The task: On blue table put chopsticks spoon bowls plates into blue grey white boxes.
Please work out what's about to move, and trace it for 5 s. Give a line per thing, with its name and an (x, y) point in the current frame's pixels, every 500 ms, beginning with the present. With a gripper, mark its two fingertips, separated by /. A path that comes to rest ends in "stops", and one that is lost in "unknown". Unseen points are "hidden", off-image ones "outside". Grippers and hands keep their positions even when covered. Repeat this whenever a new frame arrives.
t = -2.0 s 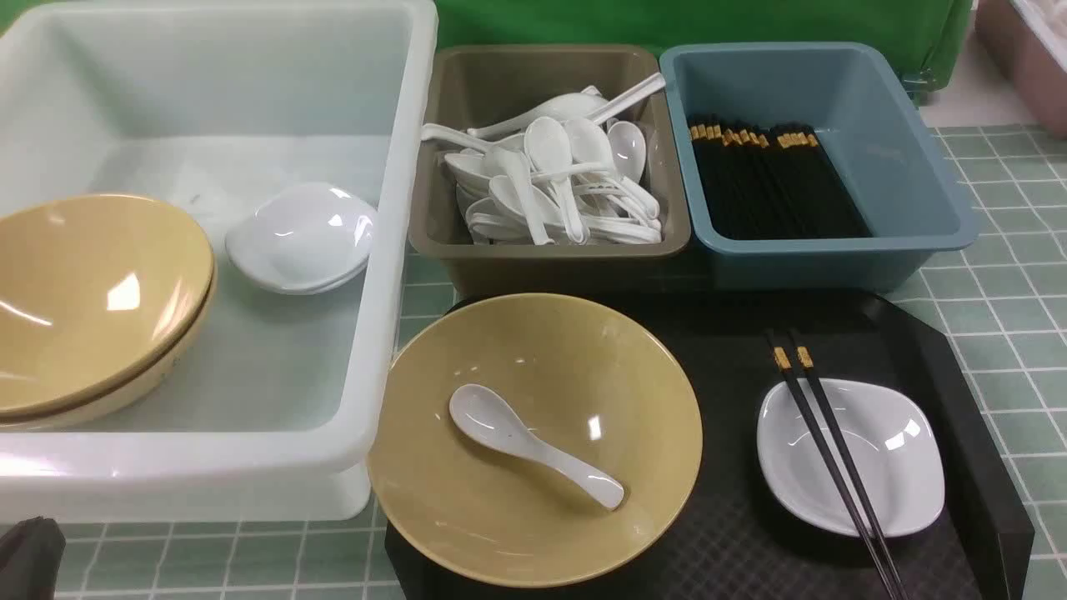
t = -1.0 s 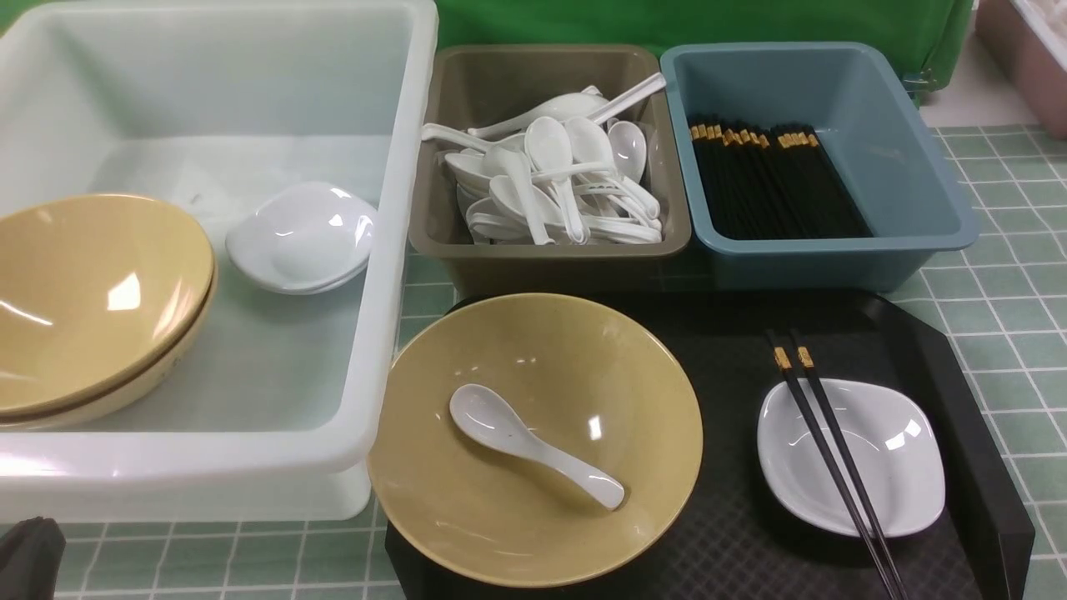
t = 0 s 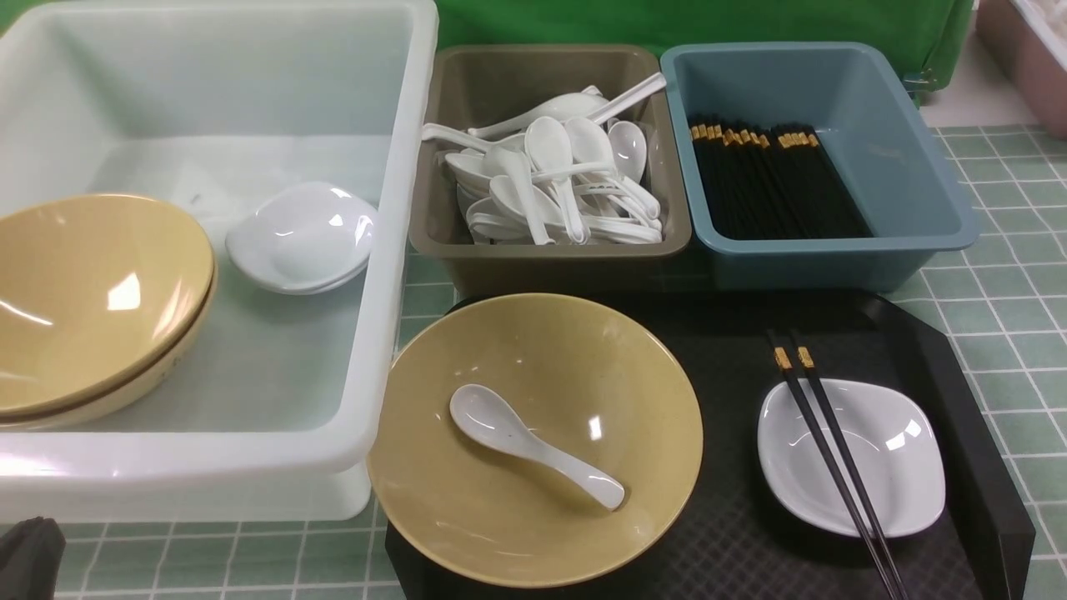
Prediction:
black chopstick with gold band: (832, 465) (832, 465) (832, 465) (832, 465) (832, 465) (832, 465) (832, 465) (832, 465) (847, 468) (864, 419) (829, 221)
black chopstick with gold band: (849, 465) (849, 465) (849, 465) (849, 465) (849, 465) (849, 465) (849, 465) (849, 465) (857, 466) (871, 416) (836, 219)
robot's left gripper: (43, 539)/(43, 539) (57, 511)/(57, 511) (72, 475)/(71, 475) outside (50, 308)/(51, 308) (329, 459)/(330, 460) (453, 518)/(453, 518) (442, 527)/(442, 527) (441, 518)/(441, 519) (469, 453)/(469, 453) (572, 230)/(572, 230)
robot's right gripper: outside outside outside outside outside (927, 390)/(932, 387) (853, 449)/(893, 430) (812, 463)/(865, 441) (821, 471)/(857, 457) (841, 451)/(860, 443) (797, 121)/(819, 114)

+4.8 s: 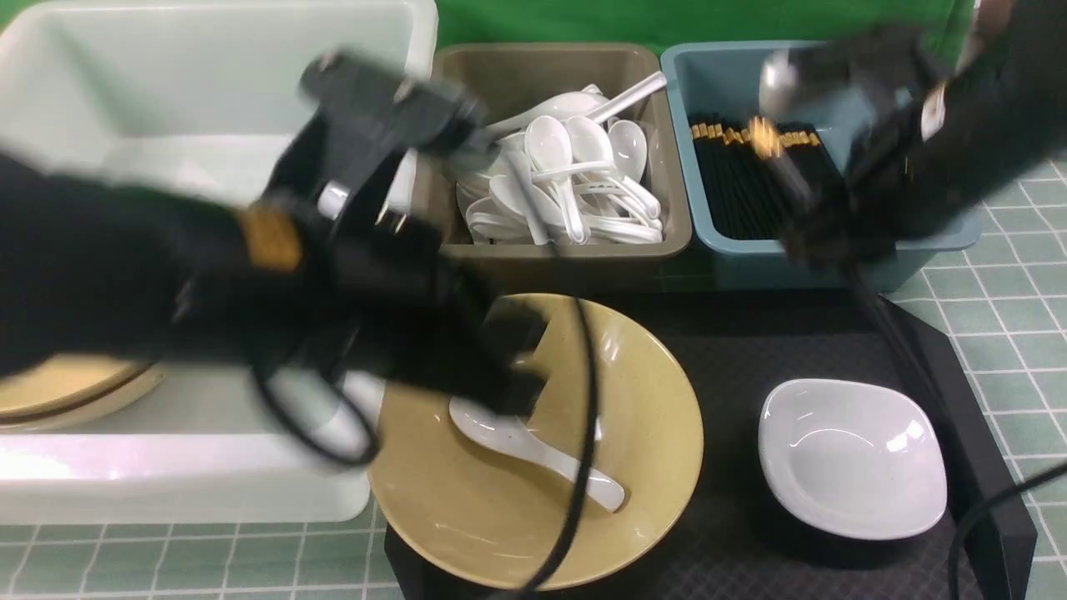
black chopstick with gold band: (844, 265) (807, 154) (788, 143) (777, 182) hidden hidden hidden hidden hidden (777, 182) (777, 182)
black chopstick with gold band: (852, 263) (813, 153) (795, 143) (787, 183) hidden hidden hidden hidden hidden (787, 183) (787, 183)
white soup spoon: (528, 443) (528, 443) (528, 443) (528, 443) (528, 443) (528, 435) (523, 394) (519, 353) (549, 201) (578, 70) (570, 137)
robot's left gripper: (533, 328)/(534, 328) (590, 70)/(591, 70) (549, 116)/(550, 116) (396, 206)/(397, 206) (197, 461)/(197, 461) (205, 485)/(205, 485) (209, 465)/(209, 465) (283, 376)/(283, 377) (252, 10)/(253, 10) (312, 97)/(312, 97) (394, 186)/(394, 187)
robot's right gripper: (812, 253)/(832, 244) (792, 45)/(813, 42) (755, 113)/(775, 112) (777, 136)/(824, 122) (601, 232)/(642, 197) (544, 474)/(574, 423) (537, 490)/(564, 439) (540, 439)/(552, 417) (546, 120)/(567, 104) (567, 86)/(598, 74) (640, 42)/(709, 8)

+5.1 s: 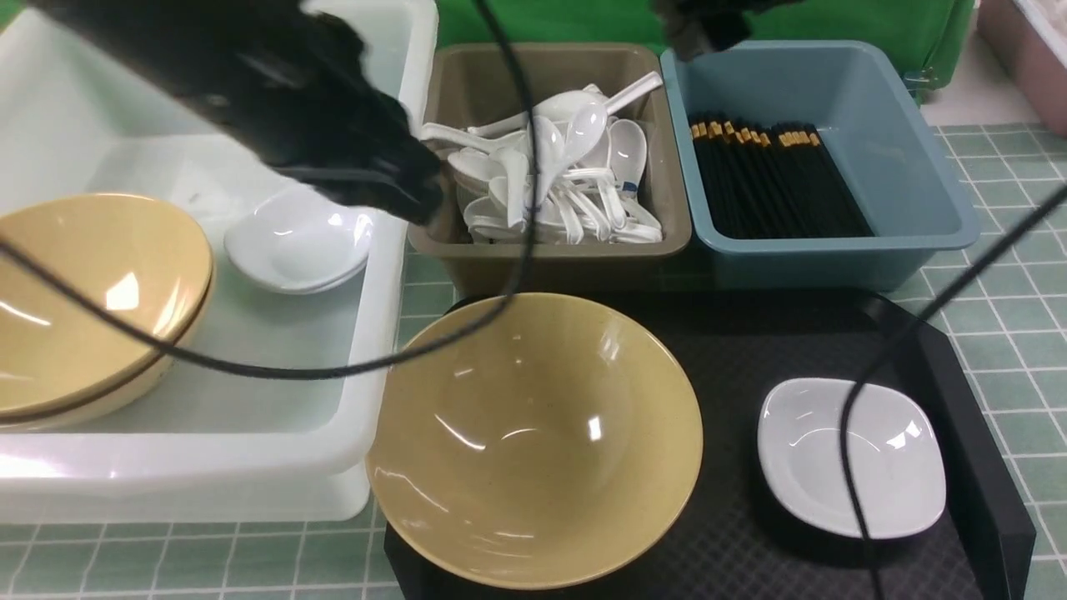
large tan bowl: (535, 440) (535, 440) (535, 440) (542, 452) (566, 482) (591, 487) (616, 486) (641, 477) (560, 314) (174, 183) (69, 199)
robot's left gripper: (429, 205)/(429, 205) (500, 274)/(519, 292) (477, 287)/(507, 318) (503, 321)/(528, 338) (524, 357)/(560, 384) (511, 350)/(552, 383) (504, 375)/(542, 407) (540, 397)/(542, 398) (467, 238)/(468, 238) outside outside
robot's right gripper: (679, 44)/(750, 3) (808, 203)/(878, 148) (864, 348)/(928, 288) (843, 320)/(908, 261) (837, 311)/(902, 253) (834, 313)/(898, 255) (832, 310)/(897, 252) (843, 276)/(862, 259) (727, 204)/(730, 197) (456, 302)/(459, 295) (477, 341)/(480, 332)

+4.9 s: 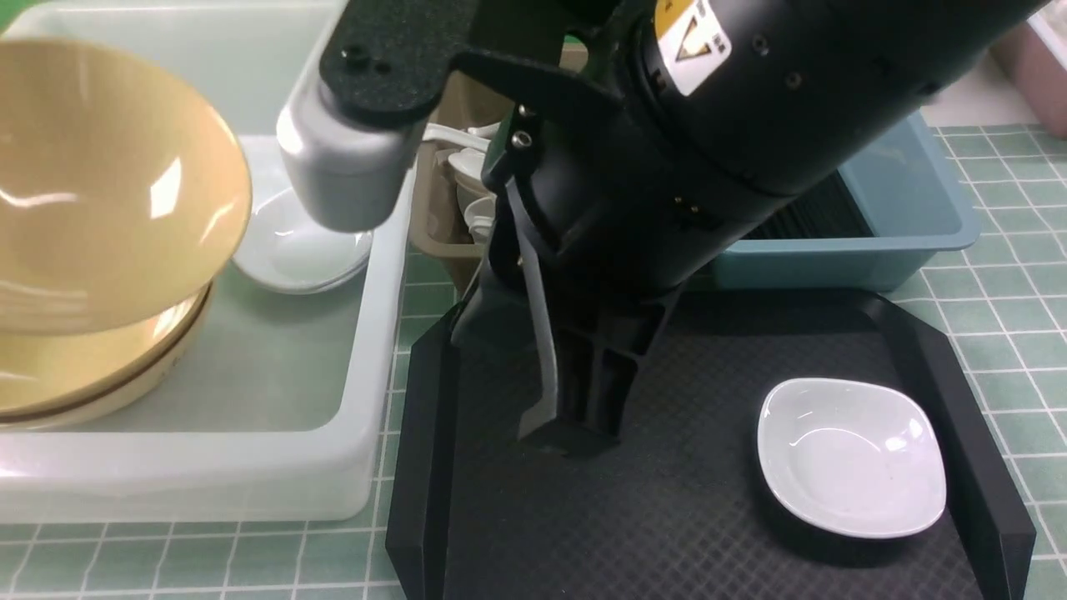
large tan bowl: (70, 187) (63, 250) (49, 278) (43, 296) (53, 292) stops
small white plate: (850, 457) (850, 457) (850, 457) (850, 457) (850, 457) (850, 457) (850, 457) (856, 458) (772, 337) (451, 82) (233, 110)
robot's left gripper: outside outside outside outside (223, 256)/(229, 257) (652, 331)/(653, 332) (770, 366)/(822, 404) (768, 408)/(815, 437) (784, 304)/(785, 305) (368, 7)/(369, 7) (168, 82)/(169, 82)
robot's right gripper: (477, 342)/(479, 333) (477, 338)/(479, 328) (478, 337)/(480, 326) (481, 335)/(483, 325) (612, 293)/(615, 283) (972, 328)/(979, 320) outside outside (1061, 357)/outside (744, 226)/(750, 219) (438, 275)/(443, 267)

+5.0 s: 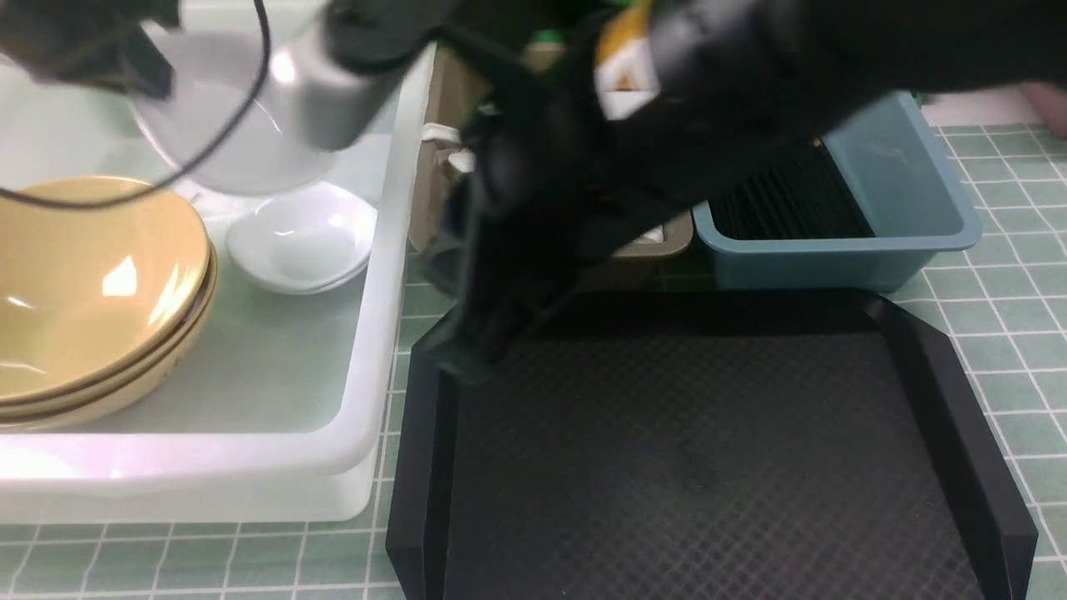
small white plate: (233, 110) (297, 197) (300, 211) (303, 225) stops
robot's left gripper: (168, 82)/(169, 82) (244, 163)/(245, 163) (232, 173)/(272, 176) outside outside (16, 423)/(16, 423) outside stops
robot's right gripper: (438, 275)/(443, 267) (421, 265)/(427, 254) (433, 273)/(440, 261) (514, 231)/(521, 217) (749, 301)/(756, 284) (922, 348)/(932, 326) (923, 365)/(934, 342) (921, 384)/(933, 358) (1032, 419)/(1037, 413) outside outside

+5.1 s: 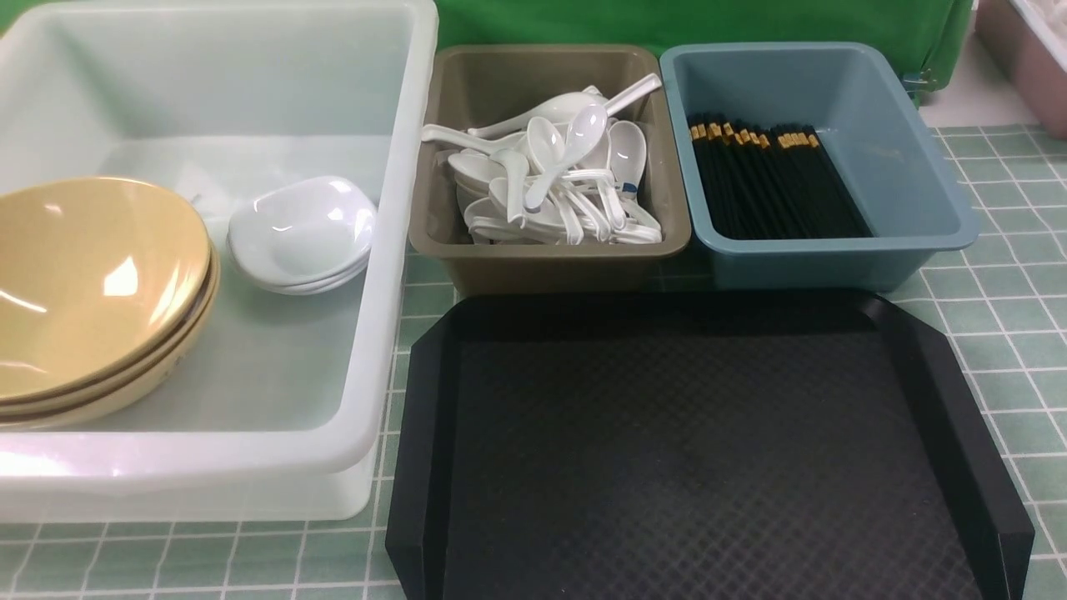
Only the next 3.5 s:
robot's left gripper: outside outside outside (31, 485)/(31, 485) (32, 529)/(33, 529) (49, 538)/(50, 538) stops

